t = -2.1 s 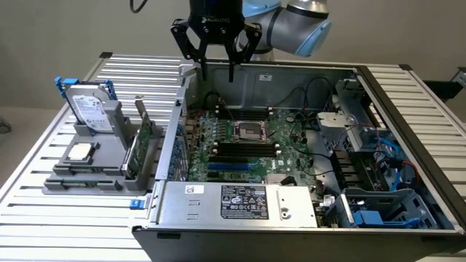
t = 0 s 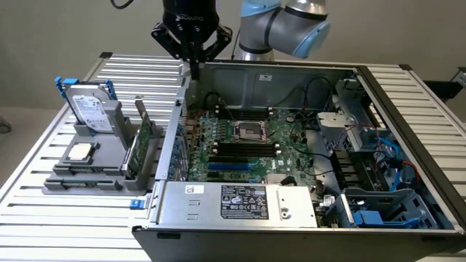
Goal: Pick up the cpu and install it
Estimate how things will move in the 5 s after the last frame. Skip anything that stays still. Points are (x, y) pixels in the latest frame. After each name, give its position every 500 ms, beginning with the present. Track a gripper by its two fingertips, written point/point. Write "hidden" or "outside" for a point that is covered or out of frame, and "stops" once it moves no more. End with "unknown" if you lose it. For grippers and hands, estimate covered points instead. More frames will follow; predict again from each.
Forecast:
gripper: (197, 77)/(197, 76) (184, 76)/(184, 76) (171, 75)/(170, 75) (158, 75)/(157, 75) (146, 76)/(146, 76) (134, 78)/(134, 77) (123, 79)/(122, 79) (111, 81)/(111, 81) (100, 82)/(100, 82) (89, 84)/(89, 84) (79, 87)/(78, 87)

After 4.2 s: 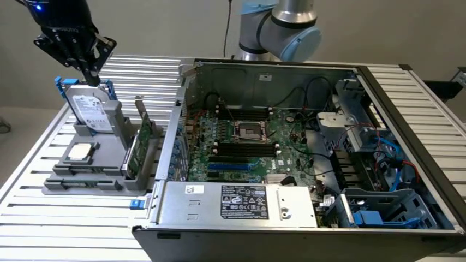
gripper: (96, 83)/(95, 83) (85, 86)/(85, 86) (75, 88)/(74, 88) (65, 91)/(64, 91) (55, 93)/(55, 93) (54, 95)/(53, 95) (54, 95)/(53, 95) (54, 95)/(53, 95) (54, 95)/(53, 95) (59, 95)/(48, 94) (63, 96)/(43, 94)

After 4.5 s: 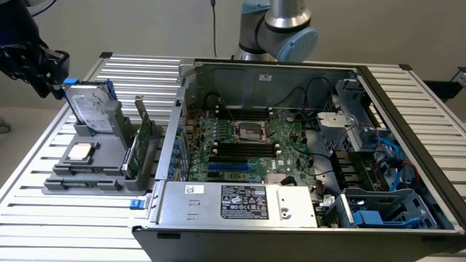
gripper: (59, 95)/(48, 94) (63, 96)/(43, 94) (65, 96)/(40, 94) (66, 98)/(41, 95) (67, 101)/(43, 99) (69, 105)/(44, 102) (70, 108)/(45, 106) (72, 112)/(44, 109) (73, 115)/(44, 113) (73, 119)/(44, 117) (73, 122)/(45, 120)

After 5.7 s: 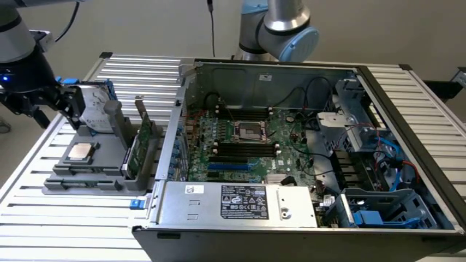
gripper: (76, 126)/(47, 125) (78, 129)/(49, 128) (79, 131)/(51, 131) (81, 134)/(53, 134) (83, 137)/(55, 137) (84, 140)/(57, 140) (86, 142)/(59, 142) (87, 145)/(61, 145) stops

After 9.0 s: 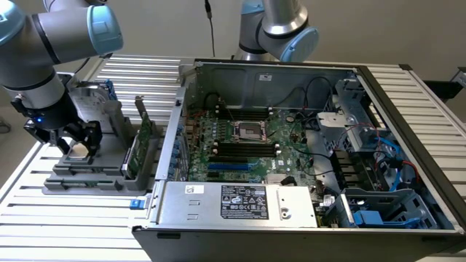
square silver CPU: (80, 151) (80, 151) (80, 151) (80, 151) (80, 151) (79, 150) (78, 148) (75, 143) (73, 137) (70, 131) (69, 124)
gripper: (92, 152)/(67, 151) (92, 152)/(67, 151) (92, 152)/(67, 151) (90, 152)/(70, 151) (90, 152)/(70, 151) (89, 152)/(70, 151) (88, 149)/(68, 148) (86, 146)/(65, 145) (82, 140)/(61, 138) (80, 133)/(59, 132) (81, 126)/(59, 124)

